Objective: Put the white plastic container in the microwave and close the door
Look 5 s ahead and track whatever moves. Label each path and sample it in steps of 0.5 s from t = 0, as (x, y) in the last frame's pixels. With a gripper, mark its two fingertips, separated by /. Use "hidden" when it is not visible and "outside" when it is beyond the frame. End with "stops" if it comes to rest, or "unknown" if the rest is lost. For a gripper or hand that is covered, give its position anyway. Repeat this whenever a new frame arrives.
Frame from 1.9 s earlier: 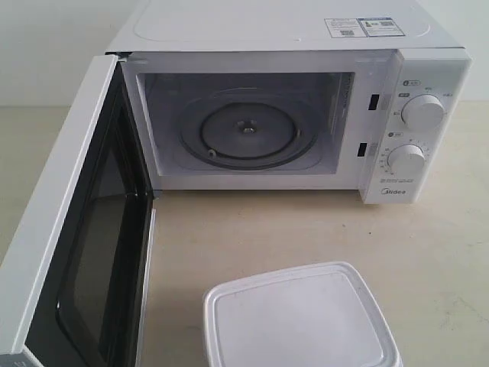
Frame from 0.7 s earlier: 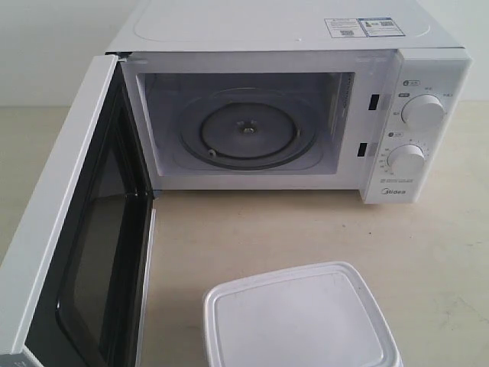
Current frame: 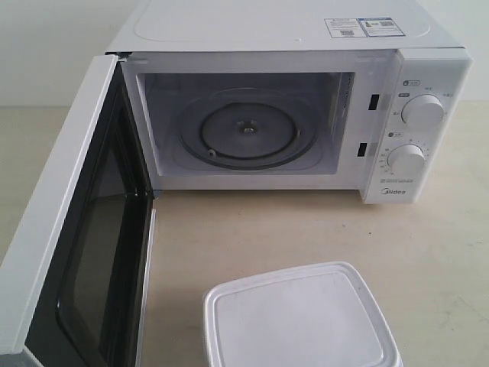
white plastic container: (300, 329) (300, 329) (300, 329) (298, 327) (289, 318) (280, 309) (274, 304) (269, 299) (258, 290) (254, 286) (251, 282)
robot's right gripper: outside outside (475, 207)/(475, 207) outside outside outside (346, 234)/(346, 234) (365, 346)/(365, 346) (331, 232)/(331, 232) (348, 272)/(348, 272) (308, 239)/(308, 239)

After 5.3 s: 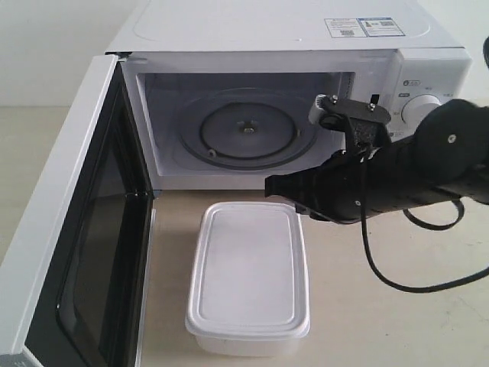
white plastic container: (248, 280) (248, 280) (248, 280) (248, 280) (248, 280) (247, 280) (244, 279) (240, 275) (235, 248) (225, 183) (231, 182)
robot's right gripper: (298, 203)/(298, 203) (378, 178)/(378, 178) (387, 266)/(387, 266) (313, 266)/(313, 266) (303, 227)/(323, 246) (286, 248)/(306, 267) (287, 258)/(295, 265) (288, 257)/(290, 258) (283, 230)/(284, 232) (288, 178)/(288, 180) (259, 188)/(259, 190)

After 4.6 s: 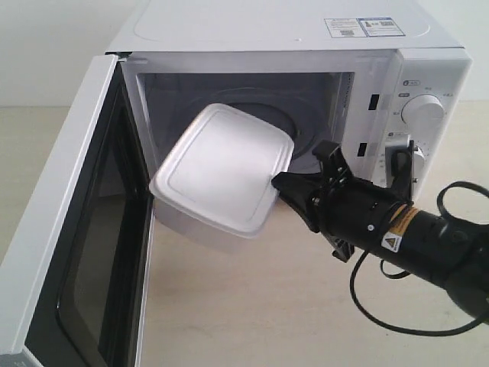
white plastic container: (222, 179) (233, 183) (244, 175) (252, 150) (261, 137) (249, 126) (243, 123) stops
robot's right gripper: (276, 180)/(277, 182) (271, 195)/(272, 197) (307, 185)/(308, 188) (308, 148)/(309, 150) (309, 144)/(310, 147) (302, 120)/(303, 122) (278, 134)/(279, 136) (276, 120)/(276, 123) (278, 128)/(279, 131) (272, 121)/(273, 123) (275, 121)/(277, 126)

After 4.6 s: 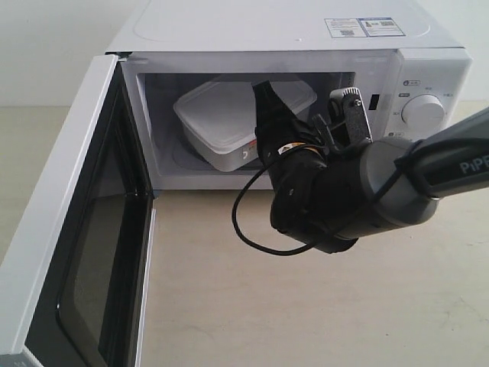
white plastic container: (244, 120) (246, 124) (248, 127) (250, 129) (250, 129) (248, 127) (244, 125) (240, 122) stops
robot's right gripper: (272, 121)/(273, 123) (273, 116)/(279, 131) (253, 122)/(268, 149) (271, 181)/(285, 184) (265, 198)/(265, 198) (262, 153)/(262, 153) (234, 150)/(234, 150) (228, 143)/(228, 143) (237, 144)/(237, 144) (230, 155)/(230, 155) (242, 217)/(242, 217)

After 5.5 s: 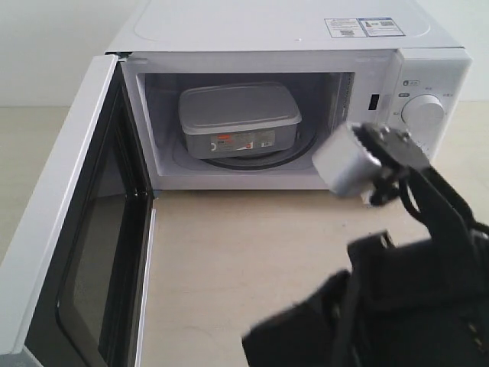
white microwave door: (88, 237) (88, 237) (88, 237) (88, 237) (88, 237) (88, 237) (106, 238) (181, 221) (254, 182) (257, 149) (259, 139)
robot's left gripper: outside outside outside outside outside outside (57, 240)/(59, 242) (155, 201)/(157, 204) (197, 147)/(199, 150) (190, 147)/(192, 150) (160, 134)/(162, 137)
robot's right gripper: (244, 333)/(244, 333) outside outside outside outside outside (325, 308)/(325, 308) (471, 213)/(471, 213) (472, 214)/(472, 214) (370, 151)/(370, 151) (381, 100)/(381, 100)

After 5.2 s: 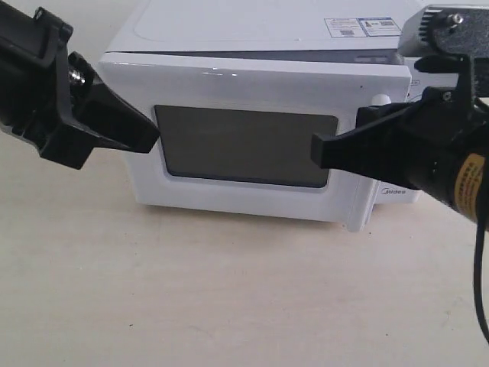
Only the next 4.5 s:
white microwave door: (259, 141) (259, 141) (259, 141) (259, 141) (259, 140) (259, 136) (257, 133) stops
robot's left gripper: (158, 138)/(160, 140) (158, 139)/(160, 142) (161, 137)/(163, 139) (168, 134)/(170, 136) (168, 134)/(170, 136) (168, 134)/(170, 136) (168, 132)/(171, 134) (169, 126)/(171, 129) (168, 132)/(171, 134) (175, 152)/(177, 154)
robot's right gripper: (361, 113)/(361, 113) (381, 99)/(381, 99) (370, 111)/(370, 111) (349, 101)/(349, 101) (324, 98)/(324, 98) (338, 96)/(338, 96) (338, 90)/(338, 90) (337, 86)/(337, 86) (339, 58)/(339, 58) outside

